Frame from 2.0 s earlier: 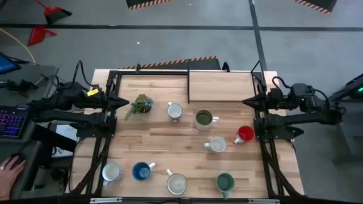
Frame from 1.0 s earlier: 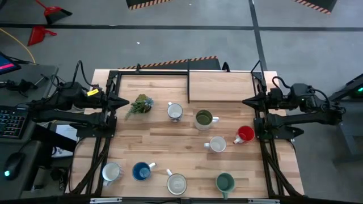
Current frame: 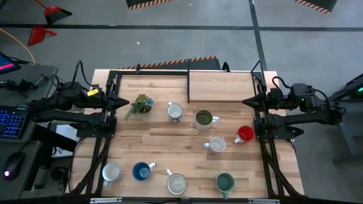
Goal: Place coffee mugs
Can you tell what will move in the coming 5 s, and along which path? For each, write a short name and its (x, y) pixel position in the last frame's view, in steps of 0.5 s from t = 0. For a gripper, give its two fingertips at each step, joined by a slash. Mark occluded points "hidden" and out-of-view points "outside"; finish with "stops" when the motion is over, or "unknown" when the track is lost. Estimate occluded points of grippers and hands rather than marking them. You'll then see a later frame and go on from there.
robot's left gripper: (131, 103)/(131, 103) (131, 102)/(131, 103) (131, 102)/(131, 103) (131, 102)/(131, 103) (131, 102)/(131, 102) (136, 106)/(136, 106) (144, 106)/(144, 106) (144, 105)/(144, 105) (145, 99)/(145, 99) (148, 92)/(148, 92) (149, 90)/(149, 93)
robot's right gripper: (242, 102)/(242, 102) (242, 102)/(242, 102) (242, 102)/(242, 102) (242, 102)/(242, 102) (242, 102)/(242, 102) (241, 102)/(241, 102) (241, 102)/(241, 102) (241, 103)/(241, 103) (241, 100)/(241, 100) (237, 94)/(237, 94) (228, 101)/(228, 97)

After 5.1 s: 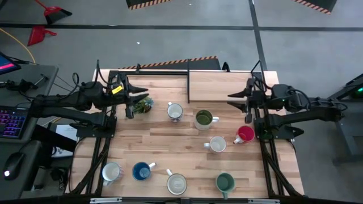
robot's left gripper: (149, 90)/(150, 94) (149, 88)/(151, 97) (156, 89)/(157, 97) (170, 92)/(171, 99) (173, 102)/(173, 108) (174, 110)/(174, 115) (176, 109)/(177, 115) (177, 114)/(177, 120) stops
robot's right gripper: (227, 102)/(227, 96) (226, 103)/(227, 96) (226, 100)/(227, 93) (226, 105)/(227, 98) (229, 111)/(229, 104) stops

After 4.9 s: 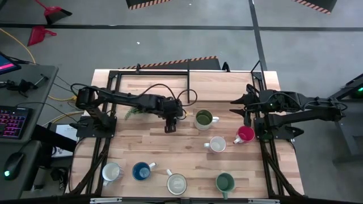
white mug with blue pattern: (175, 112) hidden hidden hidden hidden (184, 83) (196, 75) (200, 82) (200, 92) (201, 97) hidden
robot's left gripper: (176, 115)/(177, 121) (177, 116)/(177, 122) (177, 119)/(177, 119) (178, 116)/(178, 116) (179, 108)/(179, 108) (185, 87)/(185, 88) (197, 80)/(197, 80) (200, 87)/(200, 88) (201, 97)/(201, 98) (189, 108)/(189, 108) (185, 120)/(185, 120)

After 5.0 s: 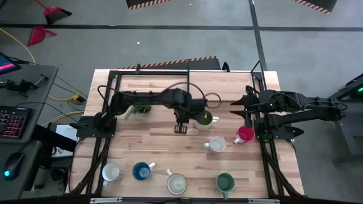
robot's left gripper: (185, 120)/(185, 120) (189, 134)/(189, 135) (191, 142)/(191, 142) (191, 145)/(191, 145) (192, 141)/(192, 144) (192, 140)/(191, 145) (192, 137)/(191, 145) (191, 133)/(188, 140) (181, 119)/(177, 126) (159, 92)/(156, 101) (151, 104)/(147, 113)
robot's right gripper: (230, 111)/(230, 105) (230, 111)/(230, 105) (229, 111)/(229, 104) (228, 111)/(229, 105) (228, 111)/(229, 105) (228, 112)/(229, 105) (229, 113)/(229, 106) (229, 115)/(228, 108) (227, 113)/(227, 106) (221, 114)/(221, 107) (218, 114)/(217, 107)

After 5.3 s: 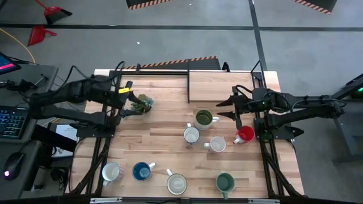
white mug with blue pattern: (192, 135) (192, 135) (192, 135) (192, 135) (192, 135) (192, 135) (191, 135) (187, 132) (183, 121) (187, 95) (197, 73)
robot's left gripper: (146, 105)/(143, 114) (159, 108)/(158, 116) (164, 108)/(163, 116) stops
robot's right gripper: (217, 113)/(216, 106) (200, 121)/(199, 114) (196, 123)/(195, 116) (191, 129)/(190, 123) (191, 142)/(189, 136) (190, 146)/(189, 140) (188, 146)/(186, 140) (187, 142)/(187, 142) (182, 133)/(182, 133) (186, 105)/(186, 105) (195, 80)/(195, 80)

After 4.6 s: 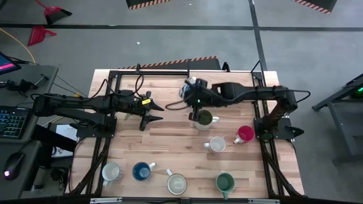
white mug with blue pattern: (188, 89) (199, 69) hidden (201, 73) (200, 76) stops
robot's right gripper: (187, 100)/(187, 100) (197, 76)/(197, 76) (200, 72)/(200, 72) (197, 78)/(197, 78) (195, 80)/(195, 80) (197, 82)/(197, 82) (199, 83)/(199, 83) (198, 83)/(199, 82) (197, 84)/(198, 82) (198, 82)/(199, 79) (198, 75)/(200, 72)

